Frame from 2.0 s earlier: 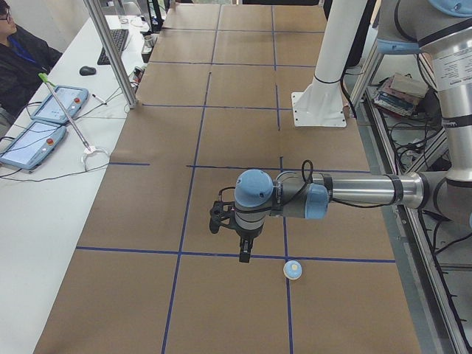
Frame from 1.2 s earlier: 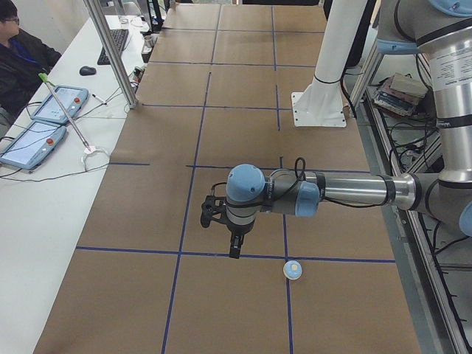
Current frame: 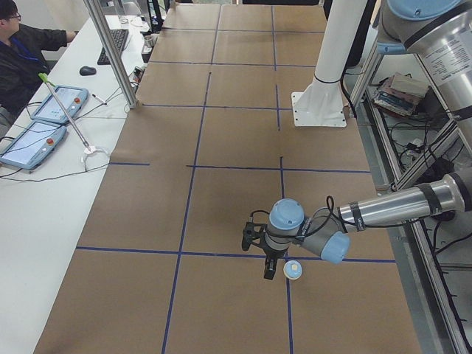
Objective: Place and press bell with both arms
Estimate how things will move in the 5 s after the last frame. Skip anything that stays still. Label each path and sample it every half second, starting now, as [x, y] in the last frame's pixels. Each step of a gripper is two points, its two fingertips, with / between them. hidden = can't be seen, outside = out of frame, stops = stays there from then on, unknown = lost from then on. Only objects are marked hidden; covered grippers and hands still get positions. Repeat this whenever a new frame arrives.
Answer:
small light-blue bell: [293, 270] [293, 270] [293, 270] [291, 268] [288, 264] [266, 233] [237, 191] [219, 151] [216, 113] [217, 102] [218, 99]
robot's left gripper: [269, 275]/[273, 251] [284, 278]/[288, 255] [290, 279]/[295, 256] [291, 281]/[295, 259] [289, 275]/[292, 259] [269, 255]/[273, 239] [237, 210]/[241, 196] [216, 148]/[218, 136] [218, 114]/[218, 105] [215, 107]/[215, 99] [220, 105]/[220, 98]

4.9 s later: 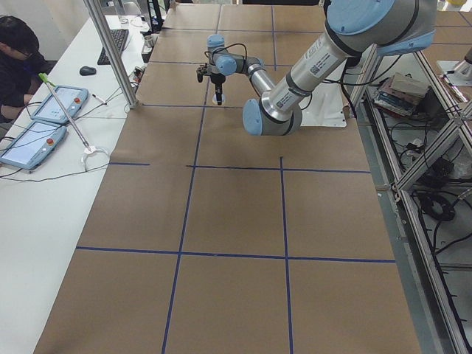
robot's left gripper: [220, 105]/[220, 98] [220, 106]/[220, 99] [220, 108]/[220, 101] [216, 102]/[217, 92] [207, 114]/[210, 102] [197, 138]/[203, 124] [186, 165]/[195, 149] [185, 172]/[194, 155] stops
robot's right gripper: [241, 1]/outside [241, 1]/outside [241, 1]/outside [240, 1]/outside [231, 8]/[229, 2] [222, 29]/[221, 23] [221, 61]/[221, 54] [217, 93]/[218, 86] [219, 100]/[219, 100] stops

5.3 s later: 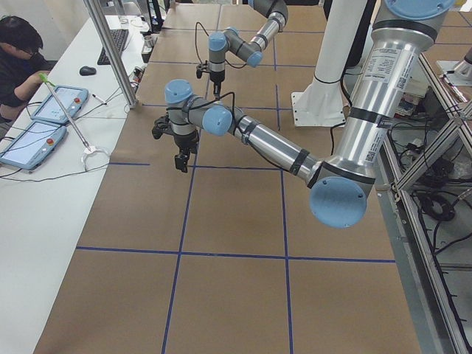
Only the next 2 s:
robot's left gripper: [185, 172]/[194, 154] [186, 174]/[195, 157] [193, 199]/[202, 180] [205, 232]/[212, 209] [222, 247]/[227, 222]
robot's right gripper: [216, 101]/[217, 101] [206, 90]/[207, 89] [196, 69]/[198, 61] [205, 37]/[204, 30] [225, 14]/[223, 8]

